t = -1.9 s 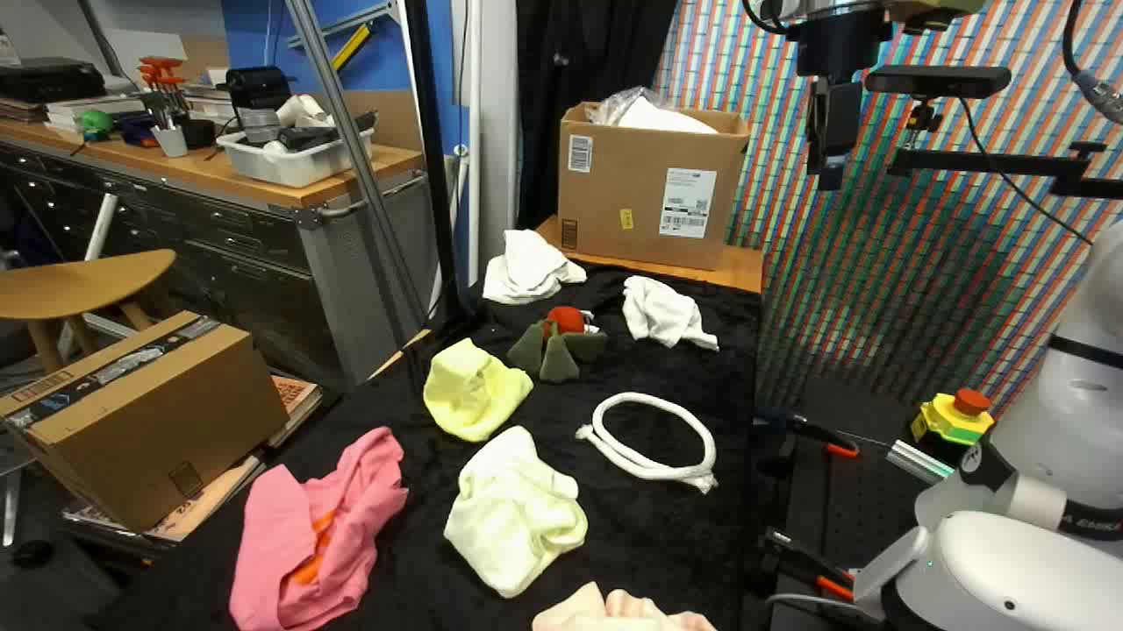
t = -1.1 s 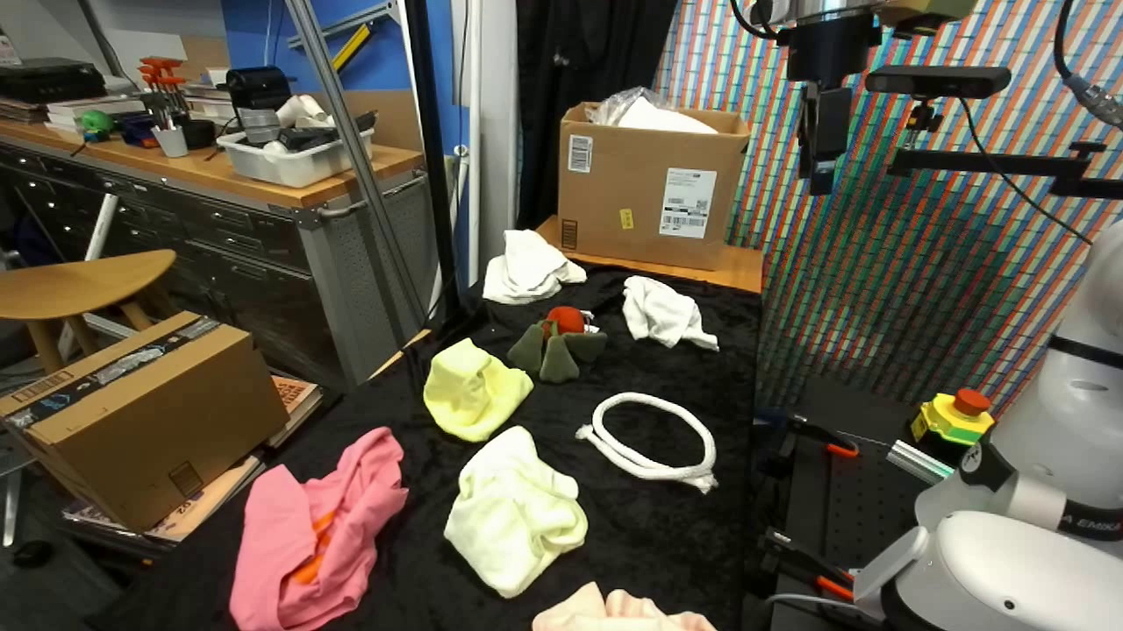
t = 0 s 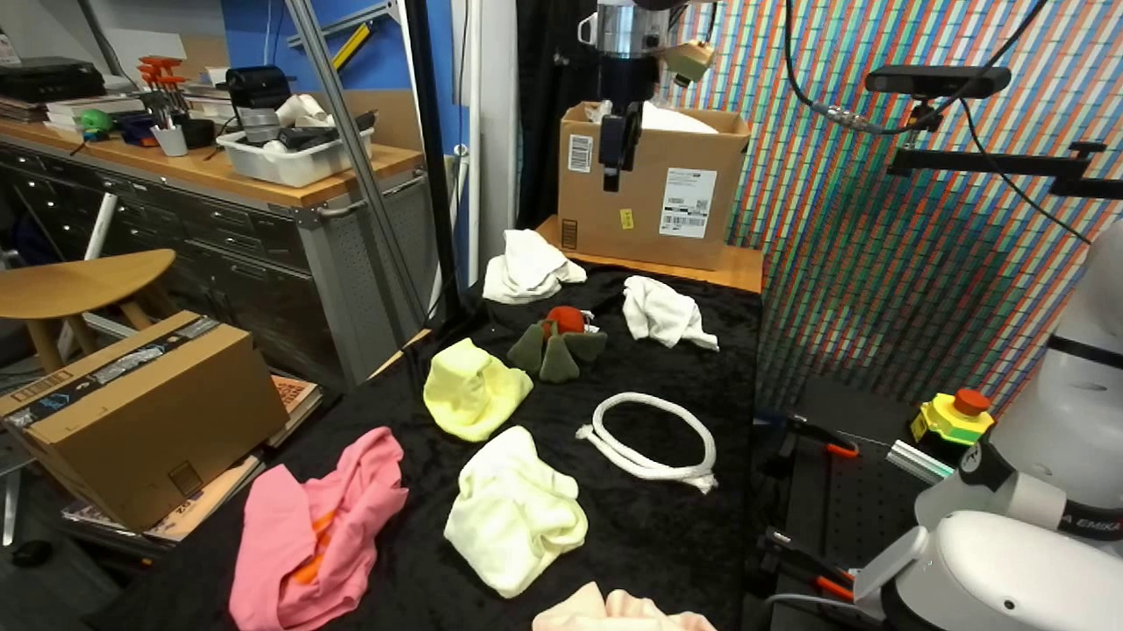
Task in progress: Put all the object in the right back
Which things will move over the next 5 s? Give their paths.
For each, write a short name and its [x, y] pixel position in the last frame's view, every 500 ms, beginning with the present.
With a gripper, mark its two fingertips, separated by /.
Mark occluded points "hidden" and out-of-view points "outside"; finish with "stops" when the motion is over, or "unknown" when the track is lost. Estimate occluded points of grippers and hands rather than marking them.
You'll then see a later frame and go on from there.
gripper: [627, 169]/[614, 189] [576, 182]/[556, 202] [547, 175]/[521, 192] [549, 181]/[517, 195] [567, 192]/[534, 205] [572, 209]/[538, 220] [581, 213]/[546, 222] [587, 225]/[552, 233] [583, 243]/[550, 252] [573, 259]/[541, 269] [573, 268]/[542, 279]

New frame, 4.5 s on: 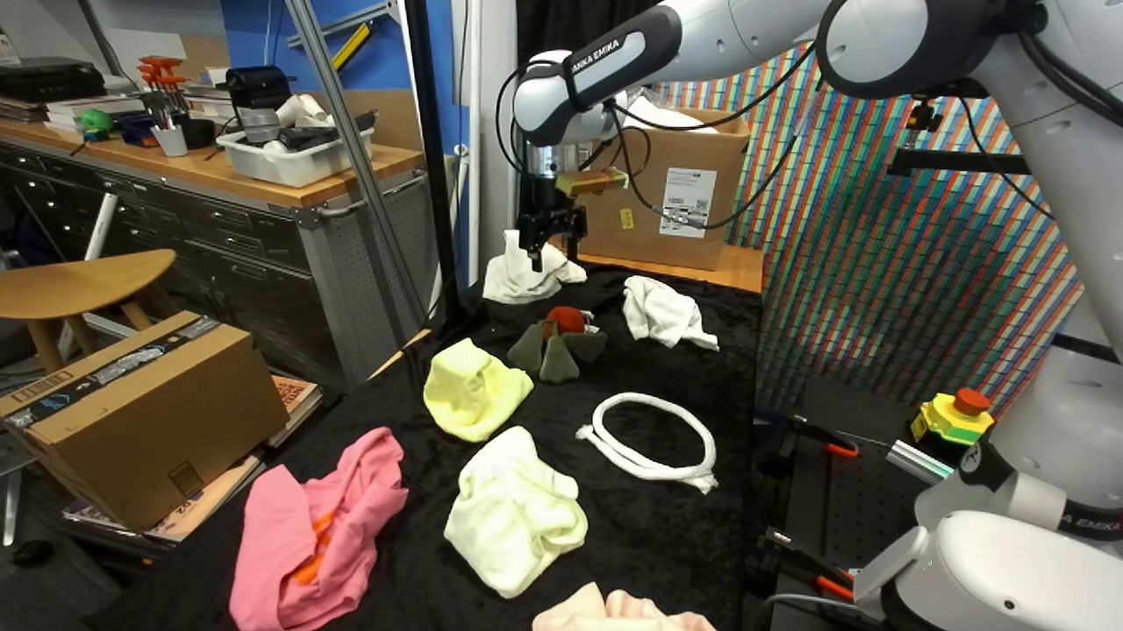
gripper: [573, 260]/[541, 270] [573, 268]/[542, 279] [568, 265]/[537, 276] [565, 265]/[534, 278] [564, 262]/[532, 275] [555, 272]/[540, 279] [551, 276]/[550, 276] [555, 249]/[552, 250] [568, 208]/[565, 209] [598, 167]/[595, 168] [641, 185]/[636, 188]

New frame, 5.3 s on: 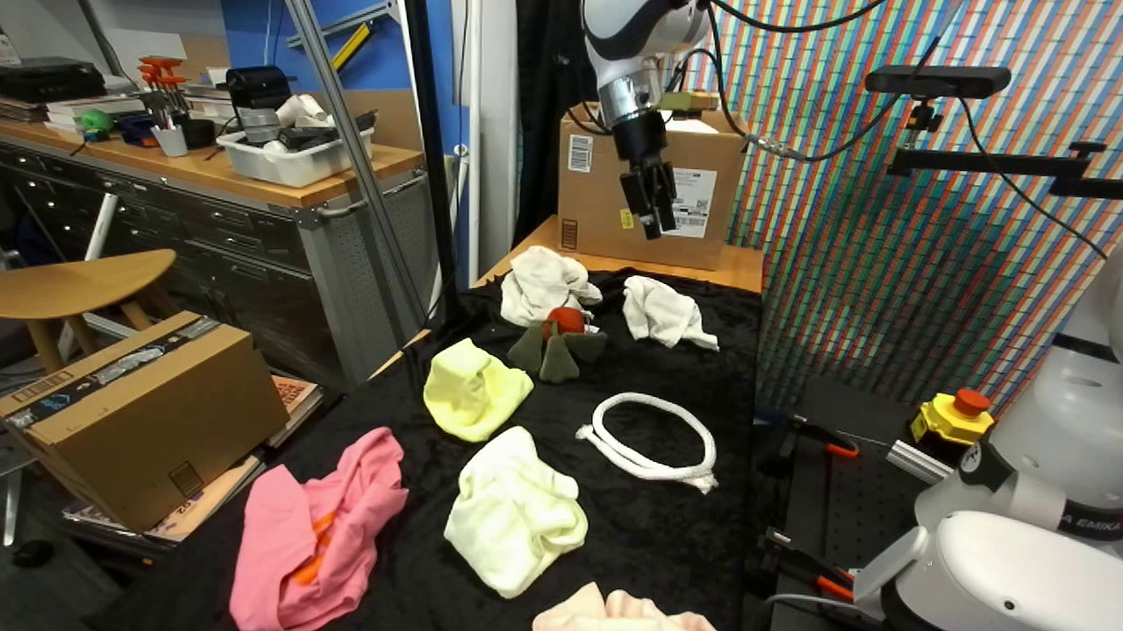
small white cloth: [665, 312] [665, 312] [665, 312] [665, 312] [665, 315] [664, 315] [663, 315] [631, 289] [599, 263] [558, 248] [546, 259]
gripper: [670, 228]/[657, 236] [679, 279]/[660, 291] [668, 304]/[647, 318] [681, 293]/[660, 310] [673, 295]/[652, 313] [667, 308]/[652, 321] [658, 312]/[656, 314] [647, 289]/[645, 290] [610, 243]/[607, 244] [558, 226]/[554, 227] [547, 238]/[542, 239]

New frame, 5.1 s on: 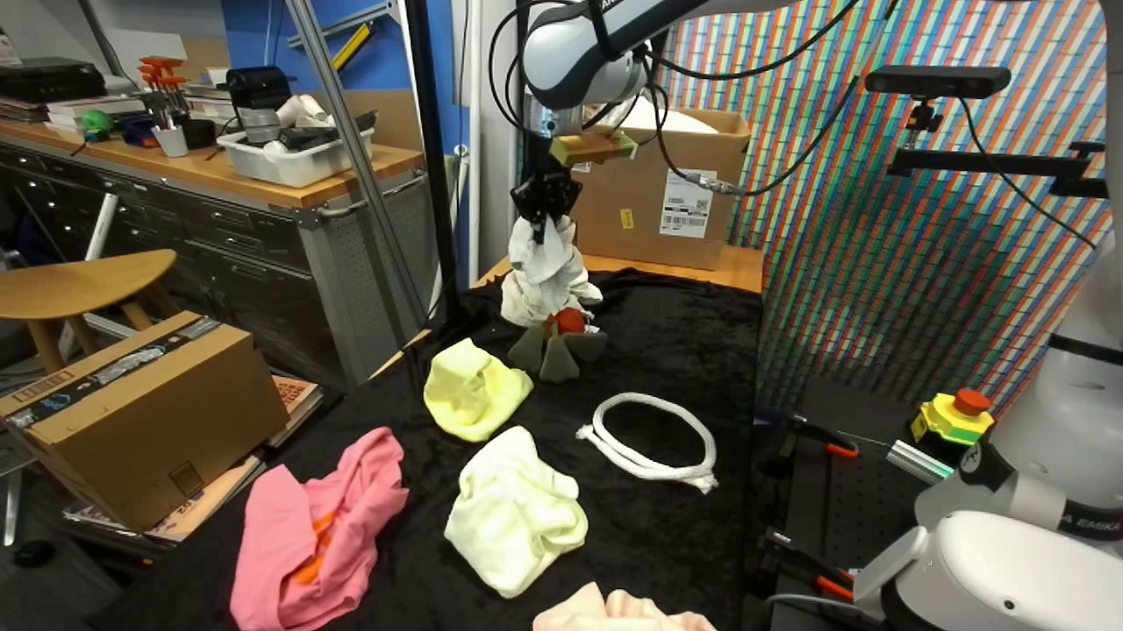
small white cloth: [546, 261] [534, 287] stops
gripper: [548, 239]/[542, 240] [571, 234]/[542, 244] [606, 237]/[574, 255] [641, 263]/[613, 287] [667, 315]/[646, 347] [704, 354]/[695, 392] [708, 375]/[706, 416] [680, 383]/[680, 427] [665, 417]/[670, 468] [667, 438]/[676, 491] [667, 437]/[676, 491]

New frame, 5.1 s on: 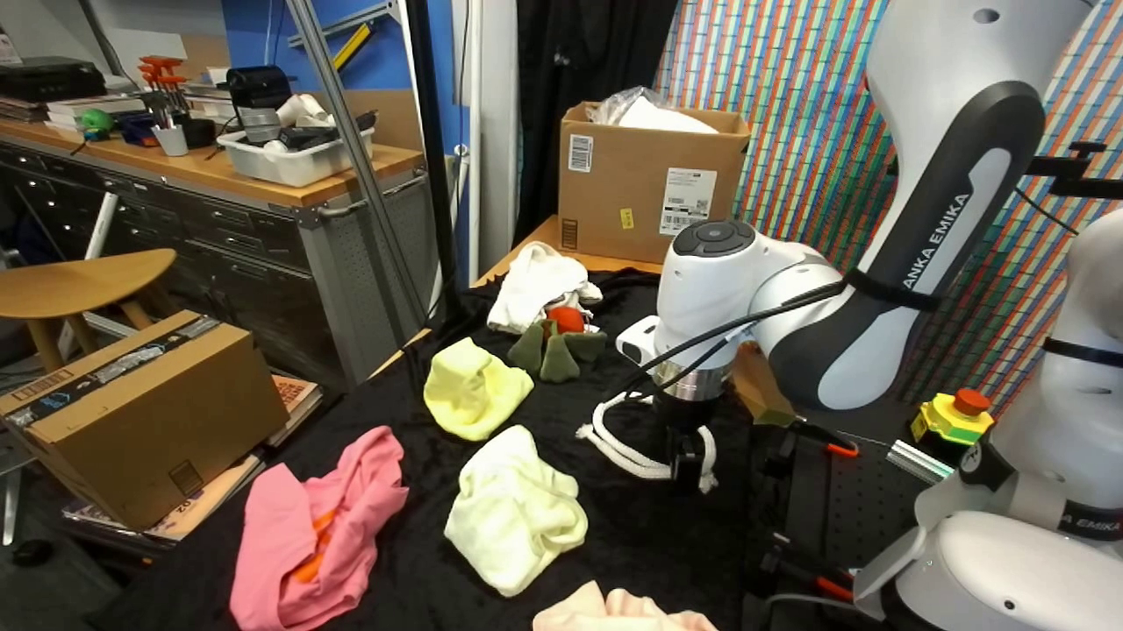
coiled white rope: [649, 440] [649, 440] [649, 437] [647, 430] [645, 424] [642, 415] [638, 388] [633, 361] [621, 304] [601, 238] [578, 247]
gripper: [666, 437]/[676, 490] [663, 430]/[673, 483] [660, 420]/[669, 473] [660, 421]/[669, 471] [662, 441]/[665, 458] [662, 443]/[663, 449] [653, 416]/[654, 421] [644, 365]/[643, 369] [633, 293]/[632, 295] [608, 213]/[606, 215] [576, 225]/[574, 227]

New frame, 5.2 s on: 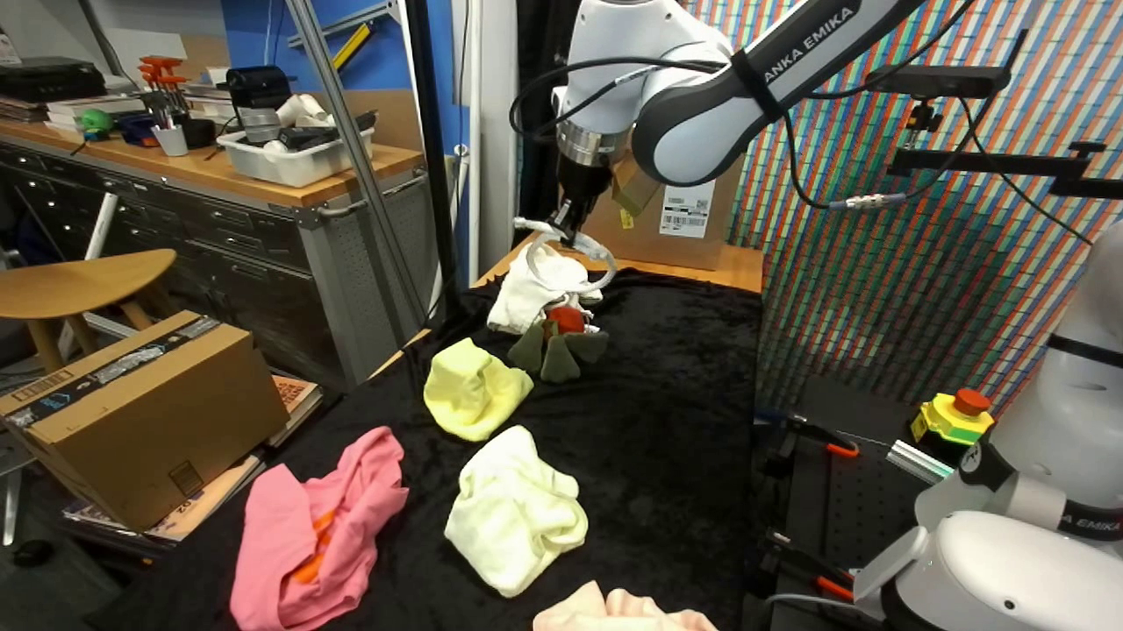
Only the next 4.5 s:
coiled white rope: [568, 258] [565, 280] [565, 326] stops
gripper: [569, 238]/[567, 241] [564, 272]/[562, 275] [571, 266]/[559, 293] [576, 263]/[564, 304] [570, 300]/[564, 349] [544, 338]/[539, 395] [521, 334]/[505, 386] [500, 327]/[478, 372] [473, 338]/[448, 383] [475, 352]/[451, 396]

